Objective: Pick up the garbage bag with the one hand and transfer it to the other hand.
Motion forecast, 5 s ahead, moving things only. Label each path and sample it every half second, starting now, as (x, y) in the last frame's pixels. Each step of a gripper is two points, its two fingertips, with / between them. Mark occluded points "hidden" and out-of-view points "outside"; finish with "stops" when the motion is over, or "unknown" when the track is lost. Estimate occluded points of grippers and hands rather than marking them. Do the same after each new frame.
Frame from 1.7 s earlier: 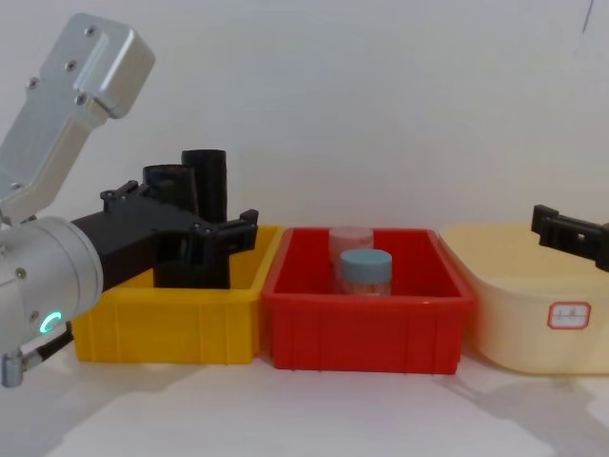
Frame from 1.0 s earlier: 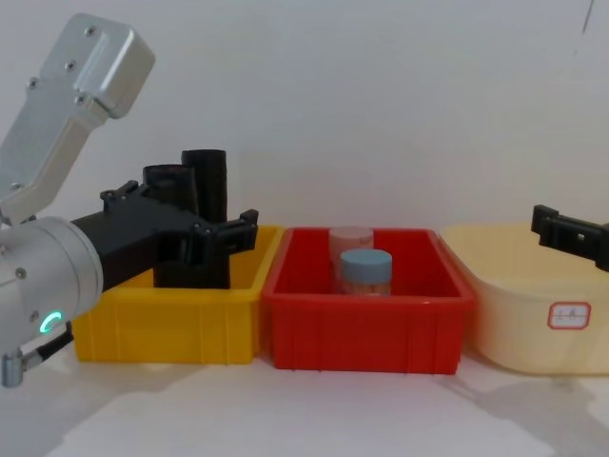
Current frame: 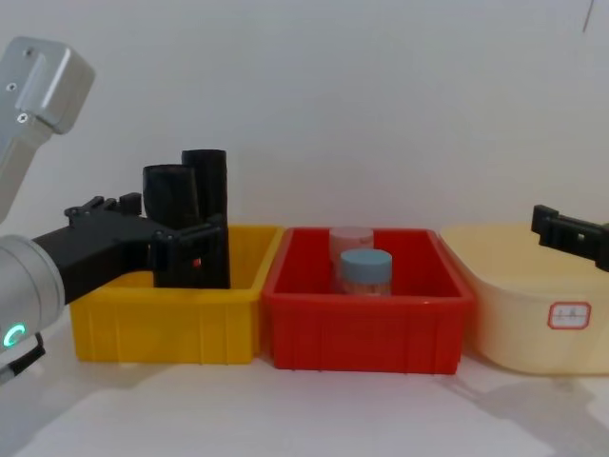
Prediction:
black garbage bag roll: (176, 250) (176, 250) (176, 250) (176, 250) (173, 248) (168, 244) (166, 202) (201, 133) (281, 117) (346, 140) (405, 168)
robot's left gripper: (140, 197)/(218, 221) (119, 187)/(196, 208) (108, 178)/(183, 198) (120, 177)/(191, 196) (136, 181)/(201, 198) (158, 186)/(197, 196) (157, 150)/(191, 157) (185, 66)/(221, 73) (268, 44)/(304, 48) (381, 77)/(419, 80) (414, 100)/(453, 103)

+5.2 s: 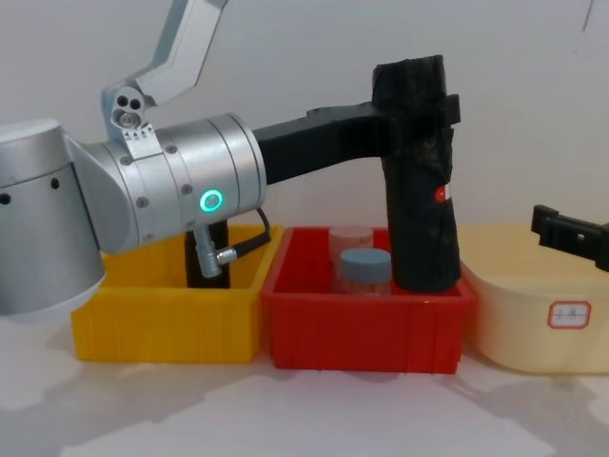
black garbage bag roll: (417, 174) (418, 175) (418, 175) (418, 175) (418, 175) (418, 175) (418, 175) (418, 175) (422, 170) (455, 156) (497, 140)
robot's left gripper: (414, 101)/(453, 103) (414, 102)/(453, 104) (414, 102)/(453, 104) (414, 102)/(453, 104) (414, 102)/(453, 104) (414, 102)/(453, 104) (414, 102)/(453, 104) (414, 102)/(453, 104) (414, 102)/(453, 104) (403, 101)/(467, 105) (397, 101)/(472, 105)
robot's right gripper: (534, 218)/outside (514, 219)/(597, 200) (455, 234)/(528, 202) (402, 252)/(468, 214) (406, 255)/(471, 219) (400, 253)/(464, 217) (382, 241)/(443, 206) (375, 233)/(426, 204) (389, 217)/(418, 203) (398, 203)/(427, 192) (459, 184)/(487, 174)

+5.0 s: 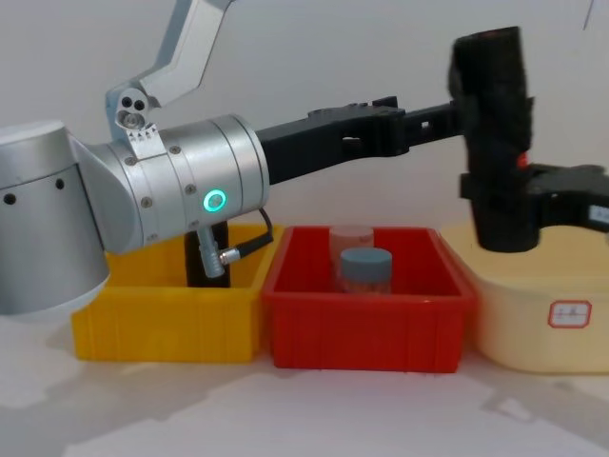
black garbage bag roll: (497, 140) (558, 128) (607, 119) (606, 217) (602, 254) (603, 271) stops
robot's left gripper: (397, 101)/(472, 105) (397, 101)/(472, 105) (397, 101)/(472, 105) (397, 101)/(472, 105) (392, 101)/(467, 105) (324, 106)/(396, 111) (255, 121)/(325, 128) (231, 127)/(301, 136) (224, 129)/(294, 138) stops
robot's right gripper: (459, 184)/(487, 174) (566, 179)/(594, 168) outside outside (599, 127)/outside (510, 140)/(564, 109) (440, 167)/(489, 138) (386, 201)/(428, 170) (349, 231)/(387, 201) (340, 237)/(376, 210) (334, 247)/(370, 221)

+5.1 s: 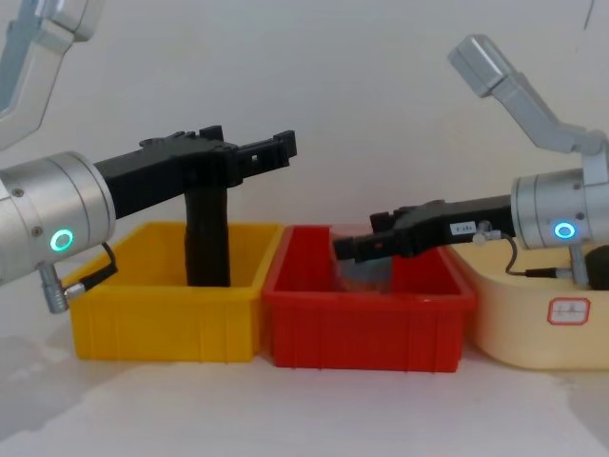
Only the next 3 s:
toothpick jar with blue lid: (365, 291) (367, 287) (369, 283) (381, 244) (454, 176) (536, 221) (562, 264)
robot's right gripper: (335, 248)/(370, 223) (340, 261)/(374, 237) (349, 263)/(371, 246) (363, 213)/(386, 198) (439, 143)/(465, 129) (519, 188)/(548, 172) (534, 204)/(581, 179)

